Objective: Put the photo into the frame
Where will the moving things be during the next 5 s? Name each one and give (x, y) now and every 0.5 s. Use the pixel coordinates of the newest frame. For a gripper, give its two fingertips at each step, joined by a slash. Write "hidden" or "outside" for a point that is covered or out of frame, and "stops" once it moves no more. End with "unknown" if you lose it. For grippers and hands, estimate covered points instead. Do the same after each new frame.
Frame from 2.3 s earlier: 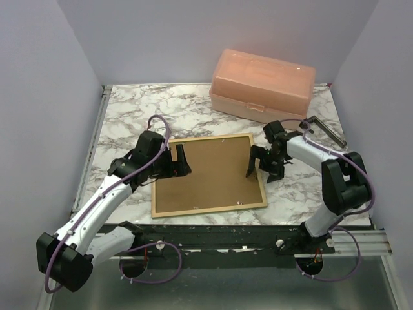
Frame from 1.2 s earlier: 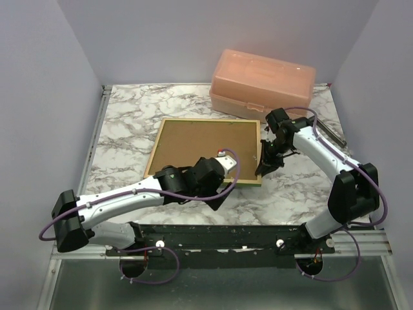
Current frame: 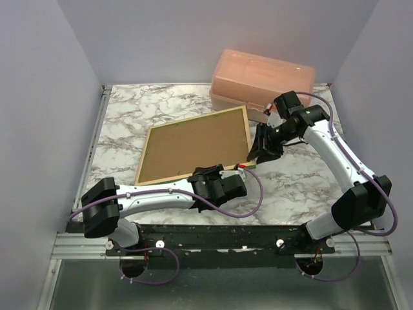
green picture frame with photo: (196, 145) (188, 141) (184, 141) (184, 142) (183, 143) (175, 149) (171, 154) (181, 153) (187, 157) (195, 167) (201, 174)
robot's left gripper: (198, 169)/(200, 174) (190, 158)/(193, 162) (180, 161)/(184, 167) (181, 165)/(185, 170) (181, 166)/(185, 172) (174, 159)/(179, 166) (175, 136)/(198, 154) (188, 151)/(210, 164) (190, 175)/(209, 176) (178, 181)/(195, 177) (168, 188)/(184, 180)
robot's right gripper: (249, 159)/(257, 162) (250, 127)/(267, 127) (251, 138)/(264, 114) (241, 154)/(241, 123) (220, 154)/(216, 133) (220, 152)/(219, 145) (223, 150)/(221, 143) (225, 139)/(226, 133) (240, 150)/(243, 150) (247, 171)/(252, 174) (251, 169)/(266, 179)

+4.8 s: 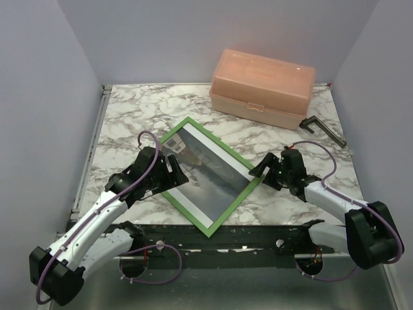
green picture frame with photo: (201, 174) (201, 174) (202, 174) (206, 175) (210, 179) (215, 181) (222, 179) stops
robot's left gripper: (171, 185)/(187, 179) (163, 196)/(180, 186) (168, 199)/(181, 188) (171, 196)/(184, 186) (168, 194)/(182, 185) (175, 177)/(189, 171) (189, 158)/(203, 153) (194, 153)/(212, 149) (171, 146)/(194, 143) (167, 191)/(188, 183) (173, 211)/(188, 200)
robot's right gripper: (251, 172)/(264, 180) (251, 156)/(269, 162) (237, 157)/(254, 161) (240, 172)/(257, 173) (239, 192)/(258, 192) (238, 214)/(259, 214) (231, 223)/(251, 222) (216, 227)/(237, 224) (221, 207)/(241, 203) (240, 146)/(260, 147) (252, 141)/(272, 144)

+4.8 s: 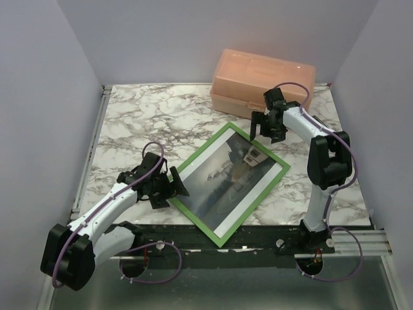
green picture frame with photo: (224, 181) (225, 180) (234, 183) (236, 180) (235, 176) stops
robot's left gripper: (170, 204)/(188, 194) (179, 207)/(193, 195) (182, 202)/(197, 190) (179, 183)/(196, 174) (183, 162)/(199, 155) (182, 162)/(199, 155) (170, 161)/(189, 153) (153, 147)/(174, 140) (134, 151)/(157, 148) (124, 154)/(148, 151) (120, 143)/(144, 138)
robot's right gripper: (252, 140)/(271, 142) (250, 145)/(269, 148) (260, 155)/(280, 160) (266, 171)/(287, 176) (268, 177)/(288, 184) (268, 175)/(288, 182) (265, 167)/(285, 174) (270, 150)/(290, 158) (288, 160)/(308, 166) (289, 153)/(308, 159) (281, 147)/(302, 151)

